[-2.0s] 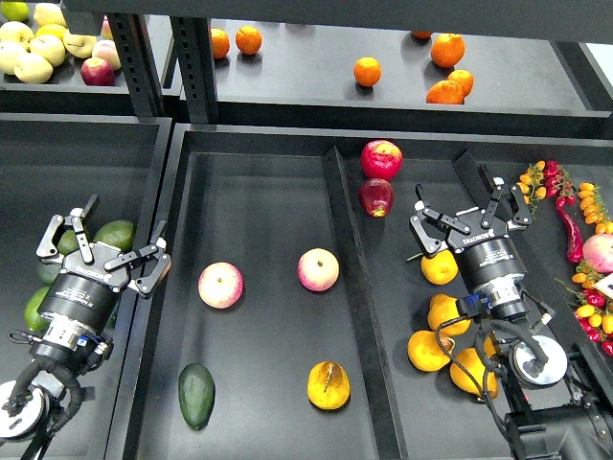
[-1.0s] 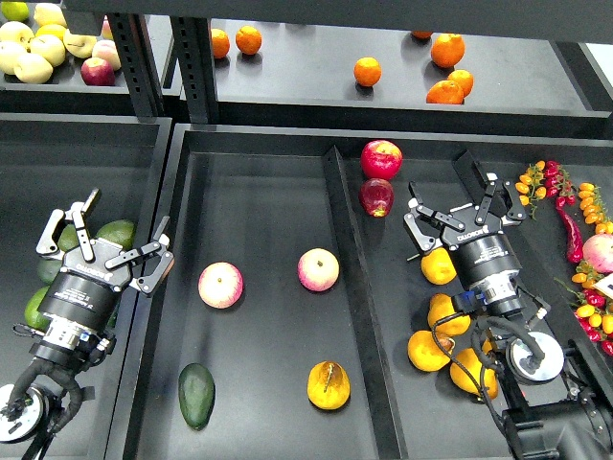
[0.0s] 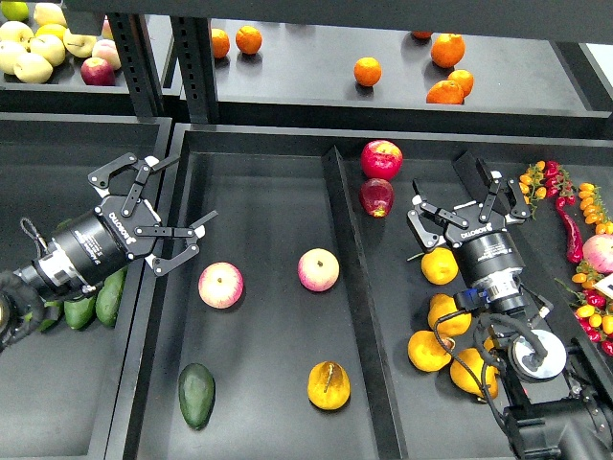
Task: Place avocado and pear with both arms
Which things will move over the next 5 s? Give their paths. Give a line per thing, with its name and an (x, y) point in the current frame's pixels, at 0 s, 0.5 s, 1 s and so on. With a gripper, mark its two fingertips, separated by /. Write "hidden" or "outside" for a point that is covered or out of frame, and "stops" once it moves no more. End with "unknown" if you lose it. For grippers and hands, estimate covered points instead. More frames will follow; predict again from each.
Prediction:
robot's left gripper: (192, 177)/(215, 231) (264, 239)/(259, 295) (255, 296)/(223, 340) (244, 312)/(209, 352) (218, 349)/(174, 374) (225, 361)/(180, 382) (217, 361)/(171, 380) (222, 349)/(177, 367) (215, 358)/(169, 374) (207, 365)/(161, 382) (207, 366)/(161, 383)
robot's right gripper: (476, 171)/(419, 188) (476, 172)/(420, 189) (482, 171)/(425, 187) (481, 179)/(425, 194) (483, 185)/(428, 199) (483, 190)/(428, 204) (484, 198)/(429, 211) stops

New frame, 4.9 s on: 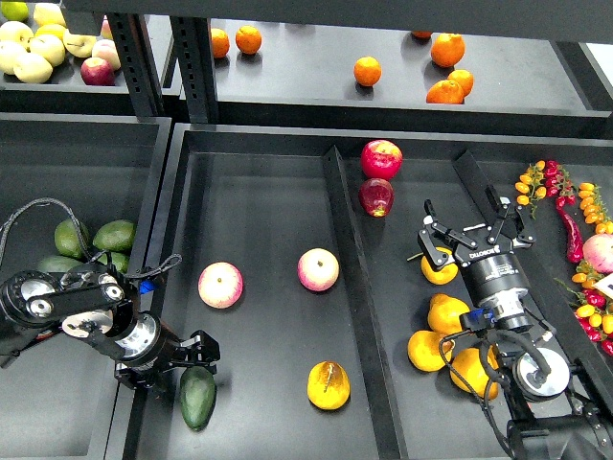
dark green avocado: (197, 396) (197, 396) (197, 396) (200, 395) (201, 395) (200, 396) (203, 397) (208, 399) (207, 399) (213, 372) (166, 302)
robot's left gripper: (207, 365)/(161, 382) (212, 367)/(166, 384) (218, 369)/(170, 387) (221, 372)/(173, 390) (226, 367)/(179, 388) (220, 371)/(174, 389) (223, 372)/(180, 389) (218, 378)/(186, 391) (205, 383)/(196, 387) (212, 358)/(203, 361) (178, 291)/(170, 296)

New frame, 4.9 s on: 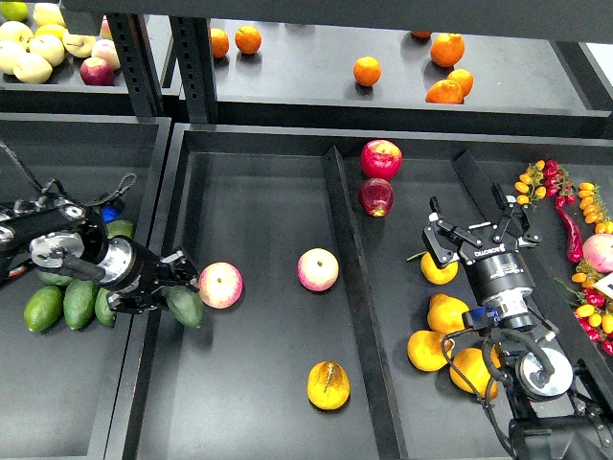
dark green avocado: (183, 303) (87, 296) (44, 295) (41, 307) (42, 312) (46, 313) (47, 338) (47, 351) stops
robot's left gripper: (191, 299)/(183, 304) (93, 283)/(85, 289) (40, 284)/(30, 292) (31, 296)/(17, 307) (41, 300)/(24, 314) (47, 296)/(20, 318) (53, 287)/(8, 324) (55, 283)/(11, 319) (57, 281)/(13, 317) (65, 271)/(23, 308) (76, 262)/(35, 299)
robot's right gripper: (491, 196)/(435, 207) (490, 200)/(435, 211) (490, 203)/(434, 215) (490, 200)/(434, 212) (490, 201)/(434, 213) (491, 200)/(435, 212) (493, 206)/(437, 217) (482, 206)/(427, 223) (490, 196)/(443, 230) (416, 219)/(403, 274) (380, 308)/(414, 348)

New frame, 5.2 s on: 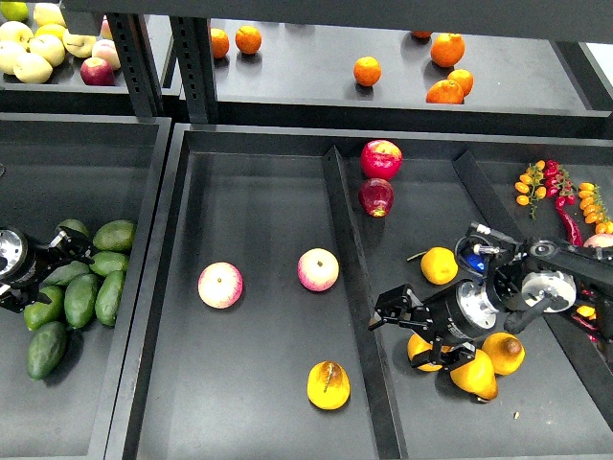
robot's left gripper: (82, 260)/(42, 297) (88, 257)/(50, 295) (92, 257)/(53, 295) (91, 259)/(53, 297) (96, 260)/(58, 297) (95, 261)/(57, 298) (97, 263)/(59, 300) (99, 264)/(61, 302) stops
robot's right gripper: (373, 311)/(411, 346) (337, 332)/(378, 361) (317, 347)/(358, 376) (321, 358)/(361, 386) (327, 357)/(369, 382) (325, 352)/(366, 377) (326, 351)/(367, 377) (323, 351)/(362, 380) (316, 352)/(353, 385) (319, 356)/(355, 390) (326, 366)/(344, 384)

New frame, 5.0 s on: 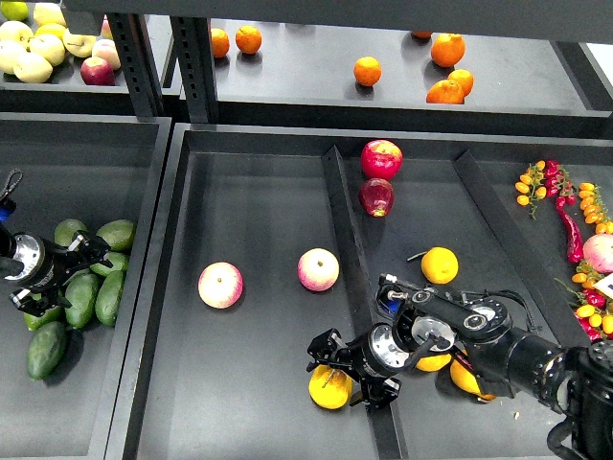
yellow pear with long stem: (330, 385) (330, 385) (341, 360) (359, 300) (424, 343) (432, 345) (432, 309) (433, 331) (437, 360) (429, 369) (421, 379)
round yellow pear with brown tip: (430, 351) (430, 351) (430, 351) (431, 352) (436, 357) (448, 358) (454, 352) stops
large yellow pear: (474, 374) (474, 374) (474, 374) (475, 375) (477, 379) (486, 385) stops
robot's right gripper: (326, 367)/(344, 384) (339, 362)/(348, 370) (333, 336)/(340, 344) (363, 277)/(370, 286) (433, 339)/(441, 349) (443, 335)/(451, 344) (435, 297)/(442, 307) (436, 316)/(444, 326) (439, 351)/(448, 361) (419, 375)/(431, 389) (414, 363)/(438, 389)

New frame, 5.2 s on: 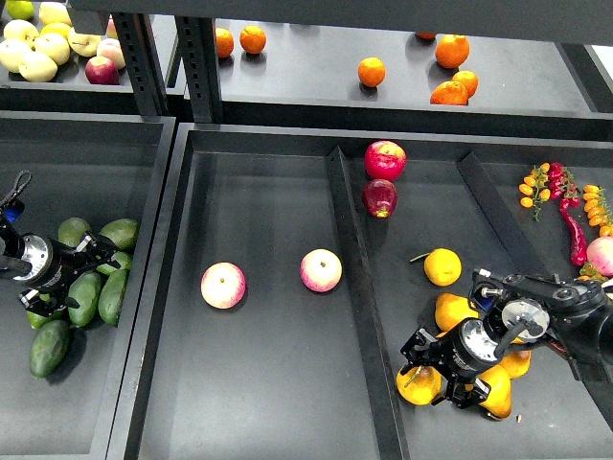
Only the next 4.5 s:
robot's left gripper: (107, 265)/(70, 302) (109, 265)/(71, 302) (110, 256)/(73, 294) (110, 206)/(86, 251) (138, 188)/(129, 239) (176, 175)/(185, 228) (232, 170)/(258, 219) (199, 175)/(233, 218) (165, 158)/(212, 194) (157, 203)/(206, 237)
robot's right gripper: (413, 359)/(438, 386) (410, 360)/(442, 392) (408, 334)/(445, 371) (423, 271)/(453, 312) (456, 206)/(466, 255) (455, 182)/(441, 232) (383, 180)/(349, 219) (434, 172)/(389, 199) (452, 164)/(402, 186) (440, 221)/(390, 243)

